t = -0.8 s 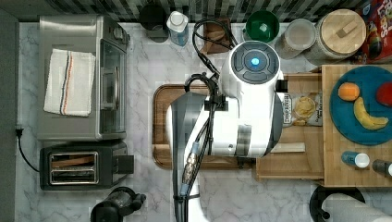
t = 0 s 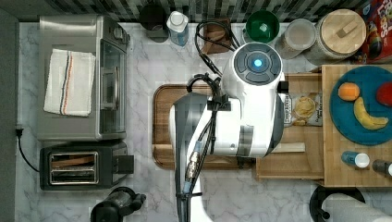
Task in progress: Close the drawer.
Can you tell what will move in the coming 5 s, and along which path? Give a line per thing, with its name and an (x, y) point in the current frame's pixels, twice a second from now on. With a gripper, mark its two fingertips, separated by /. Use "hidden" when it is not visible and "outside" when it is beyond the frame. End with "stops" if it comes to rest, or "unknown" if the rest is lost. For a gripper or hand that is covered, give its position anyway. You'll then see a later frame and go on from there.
wooden drawer with black handle: (286, 126) (286, 126) (286, 126) (286, 126) (286, 126) (286, 126) (289, 126) (300, 126) (321, 126) (335, 126) (341, 126)
bag of potato chips: (298, 110) (298, 110) (298, 110) (298, 110) (298, 110) (298, 110) (301, 110) (314, 110) hidden hidden hidden
pale rectangular stick: (287, 148) (287, 148) (287, 148) (287, 148) (287, 148) (287, 148) (290, 148) (303, 148) hidden hidden hidden
gripper: (234, 107)/(228, 101) (235, 107)/(213, 94) (217, 114)/(206, 112) (210, 110)/(204, 110) (214, 115)/(209, 116) (226, 119)/(221, 120) (240, 122)/(235, 123) (251, 121)/(246, 122) (277, 121)/(272, 122) (303, 121)/(298, 121) (305, 121)/(300, 121)

